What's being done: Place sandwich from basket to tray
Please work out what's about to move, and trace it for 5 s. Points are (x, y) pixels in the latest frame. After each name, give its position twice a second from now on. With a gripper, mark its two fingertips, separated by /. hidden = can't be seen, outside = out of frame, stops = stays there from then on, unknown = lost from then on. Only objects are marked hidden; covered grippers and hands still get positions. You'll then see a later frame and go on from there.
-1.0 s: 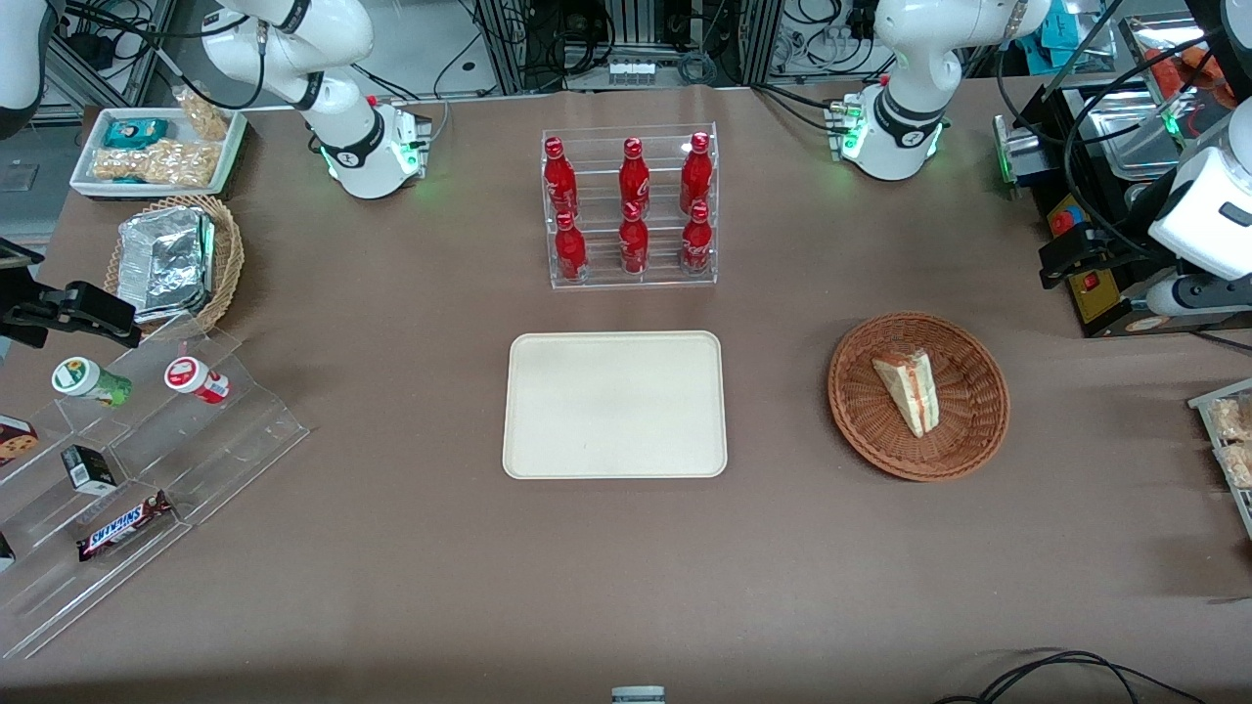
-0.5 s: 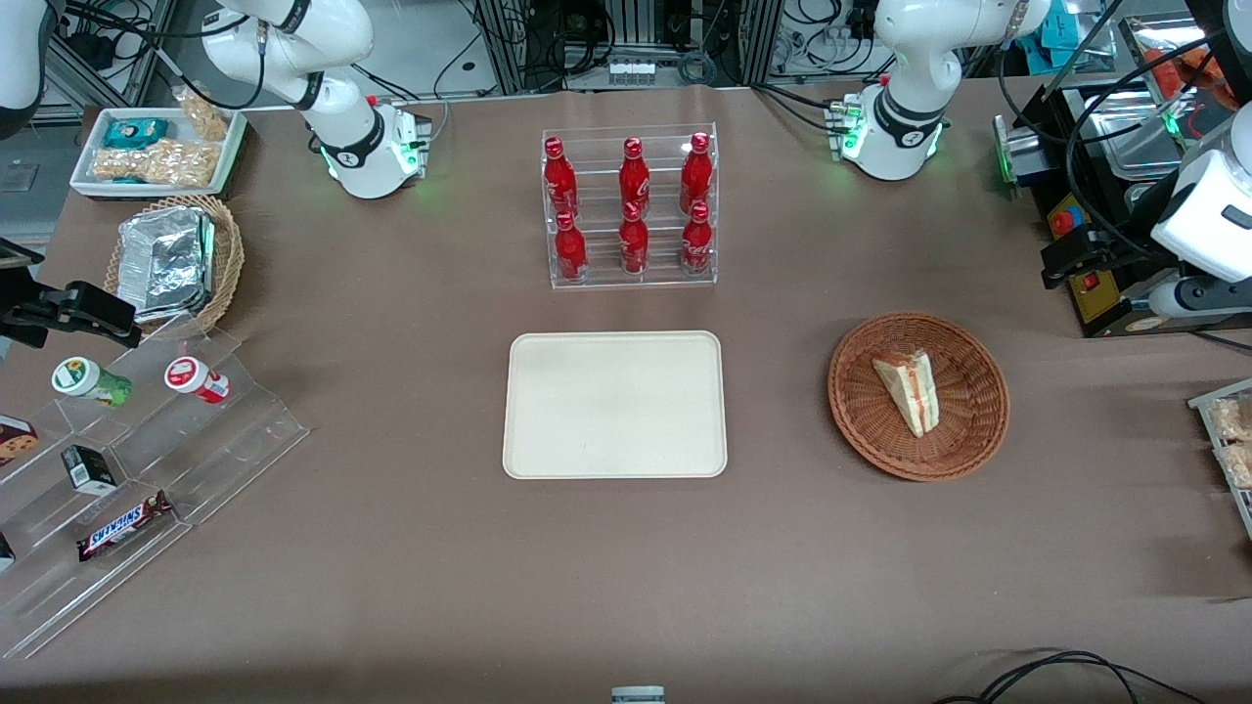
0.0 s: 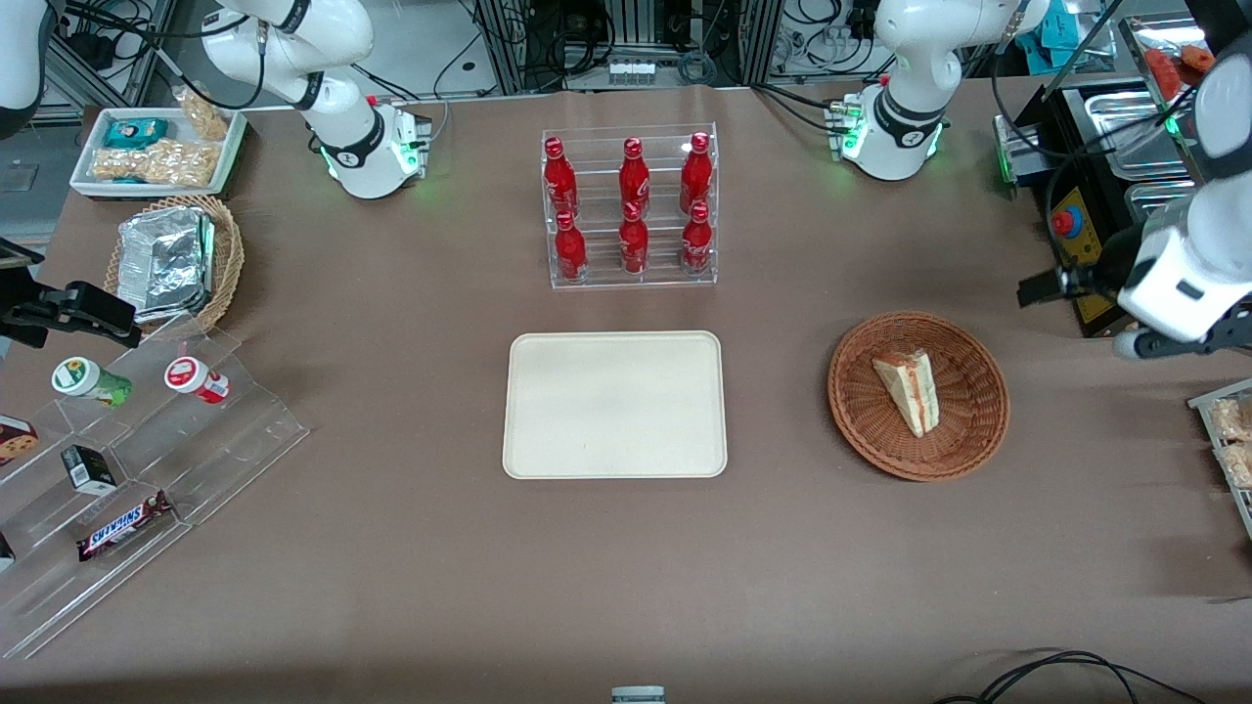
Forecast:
triangular sandwich: (908, 389) (908, 389) (908, 389) (908, 389) (909, 389) (910, 389) hidden hidden hidden hidden (624, 403)
gripper: (1023, 300)/(1094, 288) (972, 377)/(1016, 348) (933, 402)/(965, 366) (892, 418)/(920, 383) (888, 412)/(914, 380) (899, 402)/(911, 389) (830, 373)/(841, 368) (674, 387)/(684, 386) (620, 397)/(629, 396) (609, 408)/(643, 401) (686, 393)/(748, 378)

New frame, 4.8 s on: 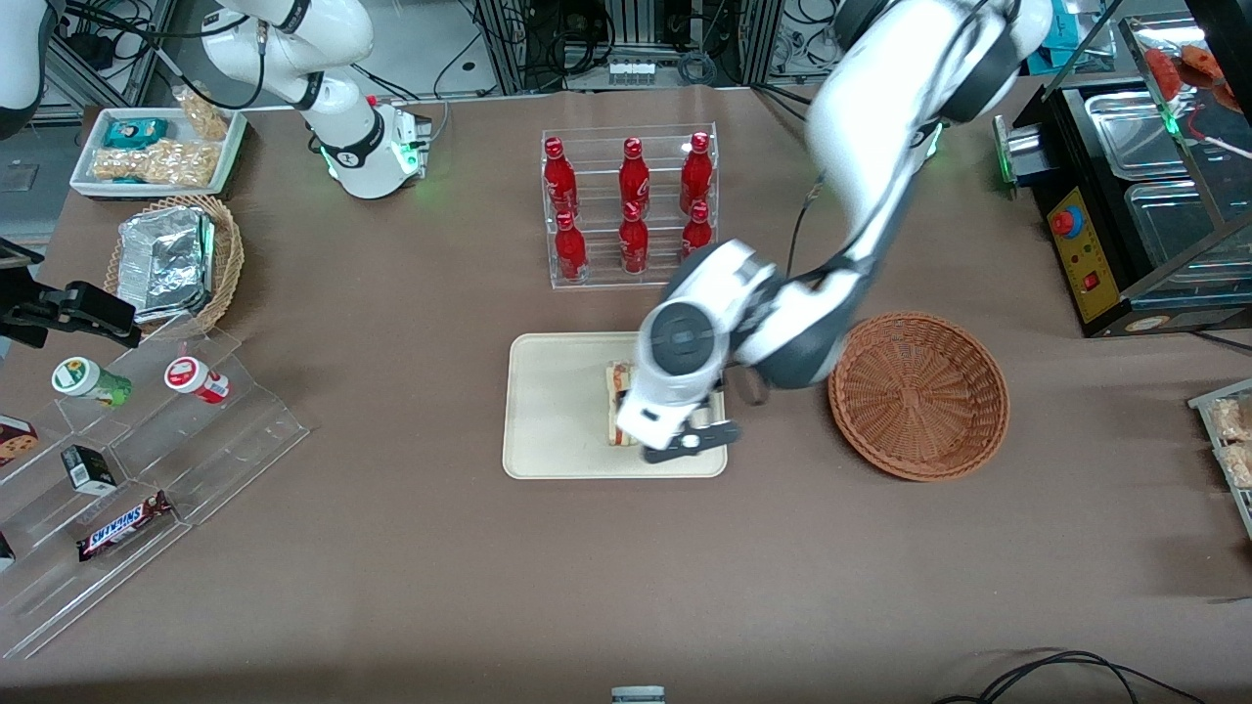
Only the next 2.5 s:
gripper: (642, 409)/(698, 394) (861, 361)/(931, 349) (1035, 313)/(1112, 301) (1046, 247)/(1125, 235) (1039, 263)/(1116, 253) (1050, 277)/(1128, 270)

